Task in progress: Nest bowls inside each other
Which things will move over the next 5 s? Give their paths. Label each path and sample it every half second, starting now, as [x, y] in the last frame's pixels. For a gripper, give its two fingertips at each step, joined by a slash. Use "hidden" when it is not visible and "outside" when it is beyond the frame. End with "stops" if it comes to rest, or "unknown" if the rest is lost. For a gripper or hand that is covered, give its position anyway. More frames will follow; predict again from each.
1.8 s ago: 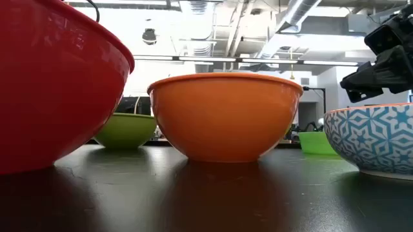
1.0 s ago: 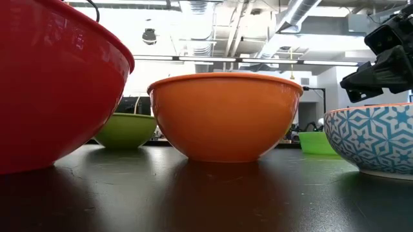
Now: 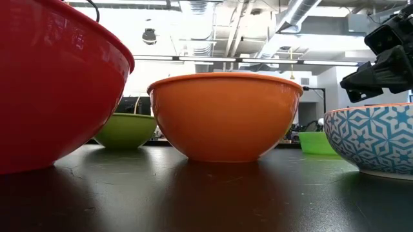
orange bowl: [225, 115] [225, 115] [225, 115] [225, 115] [225, 115] [225, 115] [224, 115] [219, 113] [219, 85] [132, 32] [61, 18]
black robot gripper: [340, 84]/[342, 86] [340, 84]/[342, 86] [332, 58]/[334, 60] [286, 59]/[289, 62] [239, 59]/[244, 64] [240, 86]/[249, 91] [232, 107]/[242, 112] [229, 108]/[236, 112] [240, 76]/[247, 79] [169, 30]/[174, 34] [101, 13]/[105, 17]

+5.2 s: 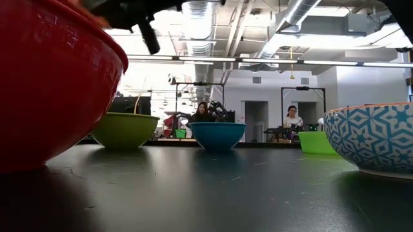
olive green bowl: [123, 130] [123, 130] [123, 130] [123, 130] [123, 130] [123, 130] [123, 130] [123, 130] [124, 130] [125, 118] [109, 70]
black robot gripper: [76, 23]/[80, 28] [75, 47]/[79, 52] [73, 44]/[85, 60] [75, 41]/[89, 60] [78, 41]/[91, 60] [81, 40]/[94, 59] [124, 69]/[137, 85] [157, 105]/[166, 114] [152, 119]/[161, 126] [148, 109]/[152, 112] [134, 63]/[138, 66]

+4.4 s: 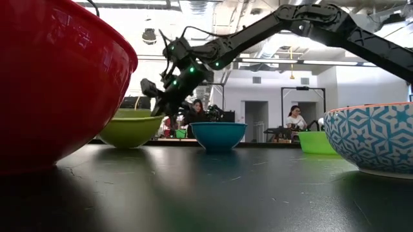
olive green bowl: [128, 128] [113, 79] [97, 31] [65, 12] hidden hidden hidden hidden hidden hidden hidden
black robot gripper: [151, 118]/[155, 121] [137, 73]/[141, 75] [123, 27]/[127, 29] [96, 12]/[99, 16] [80, 40]/[85, 44] [85, 65]/[90, 69] [80, 60]/[96, 74] [121, 73]/[138, 84] [175, 91]/[188, 96] [228, 109]/[239, 108] [231, 129]/[250, 130]

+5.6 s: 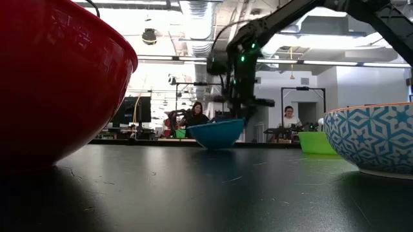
teal blue bowl: [216, 134] [195, 82] [116, 12] [94, 32] [98, 46] hidden hidden hidden hidden hidden hidden
black robot gripper: [238, 130]/[243, 130] [219, 76]/[223, 78] [148, 23]/[152, 27] [132, 43]/[136, 49] [132, 49]/[141, 62] [118, 14]/[130, 19] [90, 2]/[105, 8] [68, 26]/[86, 40] [64, 39]/[86, 58] [64, 37]/[89, 59] [65, 34]/[90, 55]

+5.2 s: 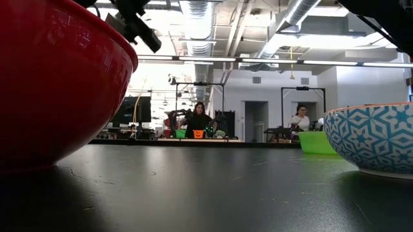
blue and white patterned bowl: [378, 140] [378, 140] [378, 140] [378, 140] [378, 140] [378, 140] [378, 140] [362, 116] [261, 48] [87, 7] hidden
black robot gripper: [65, 31]/[89, 53] [116, 39]/[133, 54] [166, 47]/[177, 56] [217, 55]/[221, 57] [276, 92]/[280, 93] [355, 85]/[369, 93] [385, 126]/[403, 133] [380, 105]/[388, 107] [281, 41]/[287, 43] [108, 5]/[113, 9] [74, 40]/[79, 45]

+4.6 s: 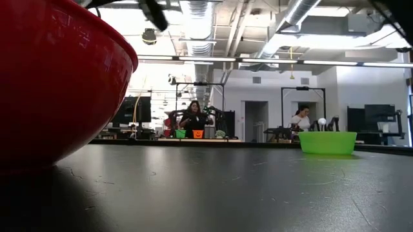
small lime green bowl: [327, 142] [327, 142] [327, 142] [327, 142] [327, 142] [327, 142] [327, 142] [327, 142] [327, 142] [313, 132] [247, 44]
black robot gripper: [79, 8]/[83, 12] [73, 48]/[78, 53] [69, 61]/[80, 73] [70, 40]/[87, 58] [122, 21]/[133, 38] [216, 51]/[224, 58] [275, 84]/[283, 86] [309, 114]/[319, 117] [338, 140]/[346, 142] [326, 128]/[331, 130] [261, 45]/[265, 48]

